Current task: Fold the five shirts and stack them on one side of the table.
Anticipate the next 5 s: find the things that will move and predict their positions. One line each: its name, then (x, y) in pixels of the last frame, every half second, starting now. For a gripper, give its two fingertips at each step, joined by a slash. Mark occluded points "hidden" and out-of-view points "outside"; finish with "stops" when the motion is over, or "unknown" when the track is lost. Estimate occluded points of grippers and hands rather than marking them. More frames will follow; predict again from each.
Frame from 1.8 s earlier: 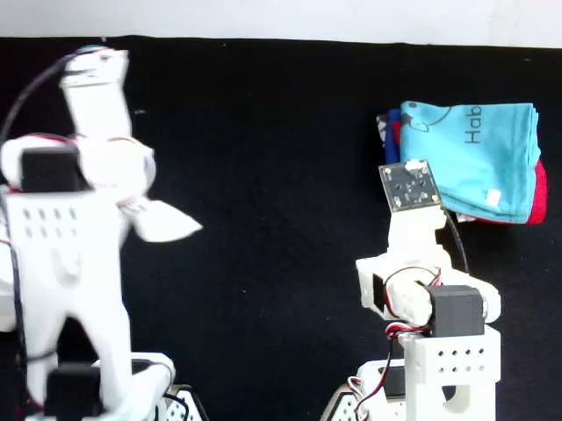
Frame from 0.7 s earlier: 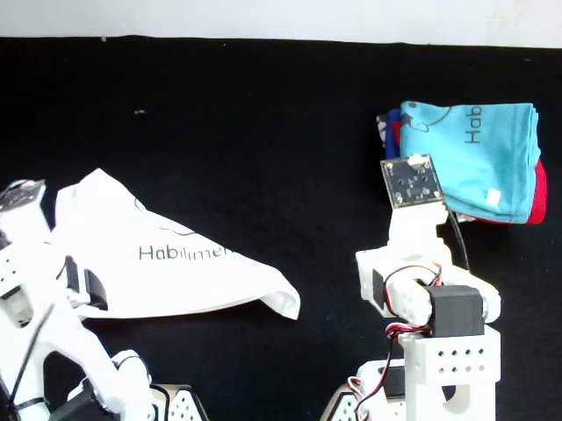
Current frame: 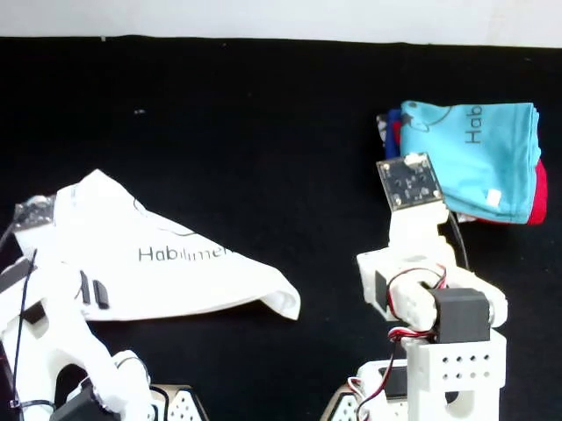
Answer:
white printed T-shirt: (140, 265) (136, 273) (93, 301) (73, 307) (70, 307) (83, 282) (101, 248) (149, 210) (189, 221) (199, 259) (187, 274)
left gripper: (93, 305)/(84, 307) (57, 294)/(50, 297) outside outside outside outside outside (25, 175)/(18, 180) (33, 208)/(27, 212) (32, 257)/(25, 262) (9, 277)/(3, 283)
right gripper: (397, 290)/(406, 289) (391, 280)/(400, 277) (288, 211)/(306, 203) (174, 239)/(197, 222) (141, 264)/(151, 255) (163, 231)/(170, 226) (195, 182)/(202, 176) (256, 146)/(264, 142) (314, 186)/(322, 183) (340, 246)/(356, 239) (307, 228)/(339, 215)

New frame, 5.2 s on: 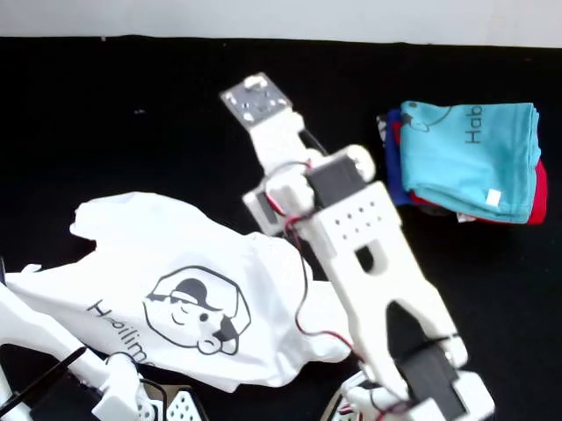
white printed T-shirt: (184, 293) (183, 293) (180, 292) (192, 275) (211, 184) (222, 201) (232, 250) (238, 280) (239, 281) (239, 281) (242, 272)
left gripper: (9, 280)/(3, 285) (3, 283)/(0, 289) (3, 283)/(0, 289) (42, 266)/(37, 271) (28, 172)/(21, 176) (45, 190)/(39, 193) (74, 241)/(67, 244) (90, 272)/(84, 275) (90, 273)/(84, 275) (90, 272)/(84, 275) (86, 264)/(80, 266)
right gripper: (274, 225)/(304, 212) (178, 203)/(203, 188) (174, 219)/(182, 214) (219, 165)/(226, 161) (298, 87)/(307, 84) (326, 144)/(335, 141) (339, 237)/(347, 233) (340, 282)/(355, 275) (324, 259)/(349, 248) (308, 250)/(327, 242) (308, 228)/(319, 223)

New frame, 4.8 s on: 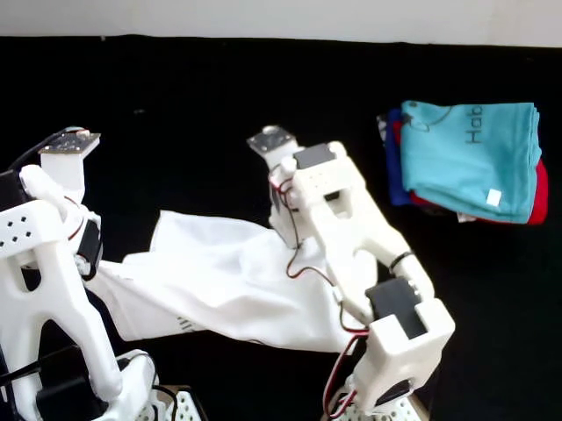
white printed T-shirt: (239, 281) (246, 259) (248, 254) (243, 275) (241, 280) (240, 281) (231, 253) (233, 219) (232, 220) stops
left gripper: (90, 272)/(84, 275) (81, 251)/(74, 254) (75, 245)/(69, 249) (76, 262)/(70, 265) (76, 265)/(70, 268) (76, 265)/(70, 268) (83, 271)/(77, 274) stops
right gripper: (301, 252)/(313, 246) (318, 192)/(328, 188) (322, 191)/(335, 184) (306, 278)/(330, 261) (328, 277)/(352, 266) (328, 270)/(340, 266) (316, 190)/(325, 188) (314, 150)/(327, 147) (304, 182)/(321, 176) (293, 214)/(314, 205) (278, 242)/(295, 234)

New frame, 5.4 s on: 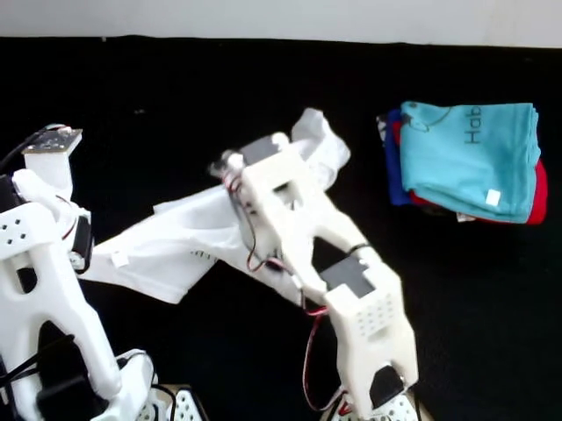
white printed T-shirt: (227, 225) (221, 230) (221, 232) (223, 236) (225, 233) (229, 243) (233, 249) (237, 243) (244, 229) (244, 231) (244, 233)
left gripper: (83, 267)/(76, 270) (69, 275)/(62, 279) (74, 279)/(68, 282) (74, 279)/(68, 282) (82, 281)/(76, 284) (87, 285)/(80, 288) (90, 288)/(84, 291) stops
right gripper: (264, 262)/(273, 258) (275, 289)/(290, 281) (262, 294)/(282, 281) (267, 314)/(275, 309) (286, 271)/(301, 262) (284, 310)/(296, 303) (285, 333)/(294, 328) (300, 289)/(309, 286) (326, 246)/(336, 243) (313, 285)/(328, 278) (299, 323)/(319, 313)

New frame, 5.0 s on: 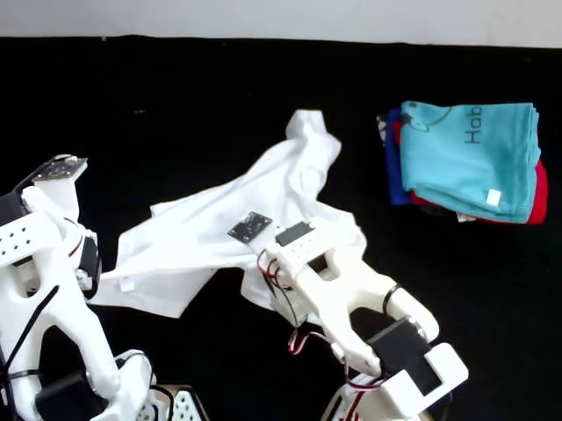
white printed T-shirt: (244, 233) (242, 237) (241, 230) (237, 191) (253, 183) (281, 195) (297, 221) (292, 270) (258, 233) (233, 183) (234, 191)
left gripper: (92, 291)/(86, 295) (92, 292)/(86, 296) (92, 292)/(86, 296) (77, 211)/(69, 214) (71, 178)/(63, 180) (73, 177)/(65, 179) (61, 195)/(52, 196) (26, 239)/(17, 241) (40, 182)/(31, 185) (63, 113)/(56, 116) (83, 141)/(77, 143)
right gripper: (299, 323)/(319, 313) (311, 319)/(319, 315) (342, 266)/(350, 263) (374, 162)/(382, 159) (409, 93)/(420, 89) (447, 47)/(461, 42) (476, 40)/(492, 35) (491, 93)/(509, 87) (408, 69)/(421, 65) (338, 47)/(347, 45) (328, 104)/(336, 102)

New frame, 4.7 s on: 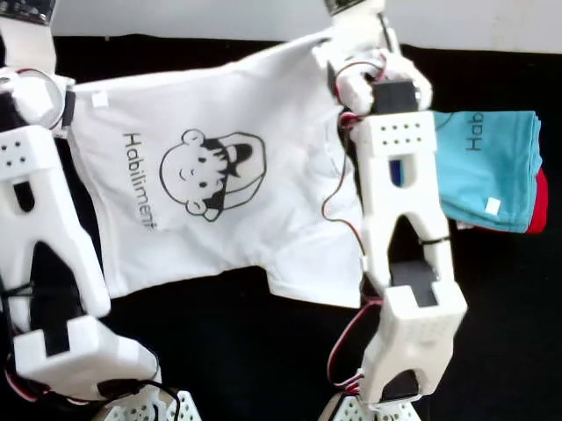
white printed T-shirt: (230, 175) (237, 202) (240, 211) (241, 221) (242, 226) (241, 227) (240, 225) (242, 217) (240, 211) stops
left gripper: (67, 100)/(60, 103) (94, 168)/(88, 170) (99, 200)/(93, 202) (106, 243)/(100, 245) (116, 272)/(110, 273) (122, 272)/(101, 275) (107, 231)/(84, 235) (118, 211)/(106, 212) (118, 201)/(108, 203) (110, 217)/(93, 218) (106, 244)/(86, 238)
right gripper: (331, 53)/(339, 50) (327, 139)/(335, 137) (332, 178)/(340, 176) (343, 230)/(351, 228) (349, 269)/(357, 267) (350, 279)/(368, 275) (344, 240)/(365, 236) (332, 196)/(344, 193) (322, 165)/(340, 161) (301, 167)/(324, 161) (263, 250)/(284, 237)

